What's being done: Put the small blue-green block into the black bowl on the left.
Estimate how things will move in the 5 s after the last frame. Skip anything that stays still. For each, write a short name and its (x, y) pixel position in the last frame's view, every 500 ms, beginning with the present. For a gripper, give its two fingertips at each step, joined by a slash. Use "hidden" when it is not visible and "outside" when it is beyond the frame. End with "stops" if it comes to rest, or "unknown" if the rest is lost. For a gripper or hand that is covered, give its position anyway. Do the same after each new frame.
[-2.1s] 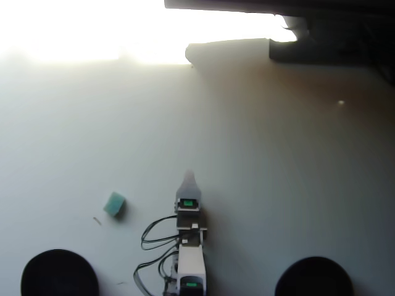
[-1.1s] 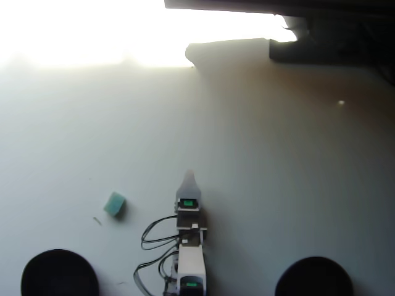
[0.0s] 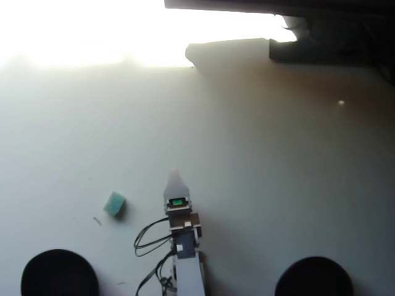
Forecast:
small blue-green block: (114, 204) (114, 204) (114, 204) (114, 204) (114, 204) (107, 209) (71, 234) (62, 265) (53, 295) (55, 291) (56, 286)
gripper: (175, 170)/(176, 192) (138, 196)/(152, 215) (125, 212)/(144, 227) (118, 202)/(136, 215) (111, 200)/(126, 210) (118, 205)/(123, 209) (82, 226)/(88, 228) (64, 285)/(71, 284) outside/(73, 294) (51, 287)/(70, 283) (65, 206)/(80, 215)

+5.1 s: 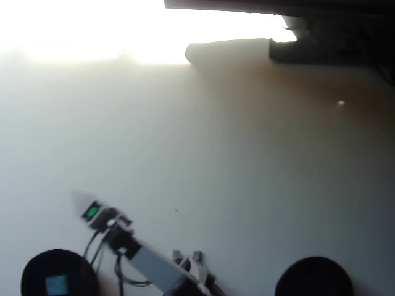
gripper: (81, 197)/(95, 207) (143, 187)/(150, 200) (181, 193)/(181, 207) (181, 185)/(181, 203) (186, 181)/(185, 199) (189, 179)/(187, 199) stops

